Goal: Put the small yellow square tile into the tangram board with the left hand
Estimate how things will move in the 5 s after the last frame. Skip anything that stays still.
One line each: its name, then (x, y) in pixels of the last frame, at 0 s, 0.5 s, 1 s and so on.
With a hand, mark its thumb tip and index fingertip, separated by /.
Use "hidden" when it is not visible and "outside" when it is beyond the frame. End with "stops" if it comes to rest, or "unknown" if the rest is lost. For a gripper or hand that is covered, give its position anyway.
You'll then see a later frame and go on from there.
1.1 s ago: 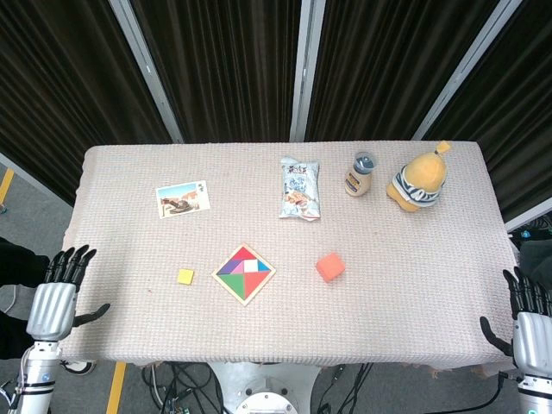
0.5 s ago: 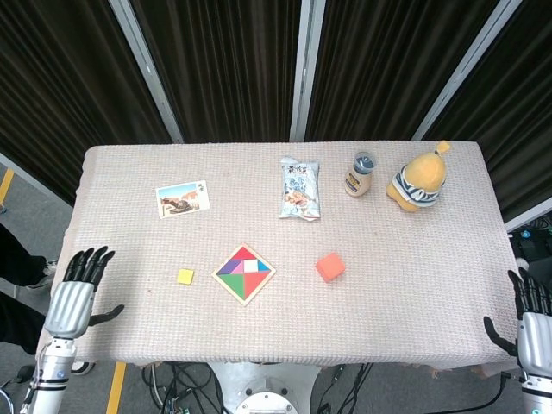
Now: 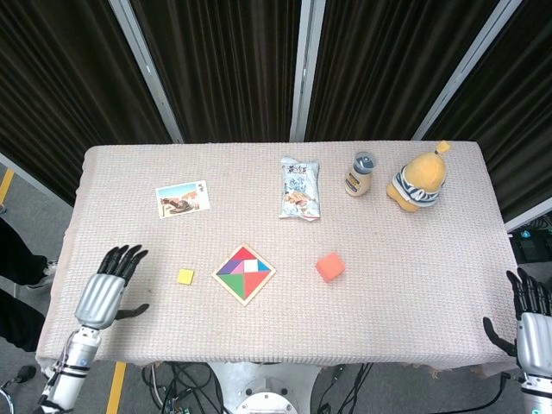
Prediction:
small yellow square tile: (185, 276) (185, 276) (185, 276) (185, 276) (185, 276) (190, 273) (203, 268) (222, 266) (235, 263) (242, 265) (245, 265)
left robot hand: (147, 305)/(147, 251) (176, 295)/(183, 246) (184, 293)/(191, 255) (186, 288)/(192, 260) (185, 284)/(190, 266) (189, 281)/(195, 265) (202, 277)/(208, 260) (222, 274)/(226, 258) (235, 272)/(237, 256) (241, 274)/(243, 257) (244, 274)/(247, 258)

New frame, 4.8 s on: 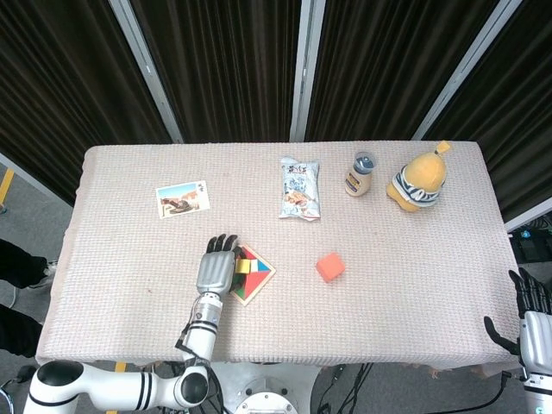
left robot hand: (241, 274)/(244, 258) (248, 273)/(251, 257) (249, 273)/(251, 257) (250, 273)/(252, 249) (248, 274)/(251, 252) (244, 276)/(244, 255) (245, 275)/(248, 254) (253, 279)/(255, 240) (252, 274)/(255, 235) (252, 269)/(254, 229) (244, 263)/(245, 223)

